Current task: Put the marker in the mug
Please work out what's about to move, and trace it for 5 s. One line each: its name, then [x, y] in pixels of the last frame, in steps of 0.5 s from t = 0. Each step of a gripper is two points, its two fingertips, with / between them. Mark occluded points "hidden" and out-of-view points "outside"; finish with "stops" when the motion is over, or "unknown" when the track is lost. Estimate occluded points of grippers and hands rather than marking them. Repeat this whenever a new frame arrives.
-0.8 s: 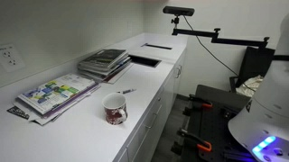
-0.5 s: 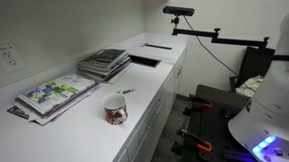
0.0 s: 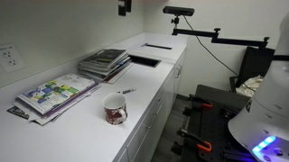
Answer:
marker with black cap: [126, 91] [126, 91] [126, 91] [126, 91] [126, 91] [125, 91] [120, 90] [113, 88] [107, 83] [104, 78] [108, 75]
gripper: [127, 12]/[122, 16] [123, 54]/[128, 62] [122, 65]/[129, 73] [122, 72]/[129, 80] [122, 82]/[129, 90] [120, 89]/[125, 94] [119, 91]/[120, 92] [111, 89]/[113, 90] [105, 85]/[107, 86] [101, 79]/[104, 80] [105, 75]/[108, 75]

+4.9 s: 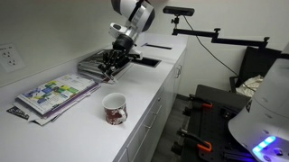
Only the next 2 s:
marker with black cap: [108, 74] [105, 80] [103, 87] [108, 99] [115, 111]
gripper: [105, 75]/[108, 76] [100, 78]/[104, 78] [98, 86]/[103, 86] [98, 94]/[106, 94] [92, 87]/[110, 89]

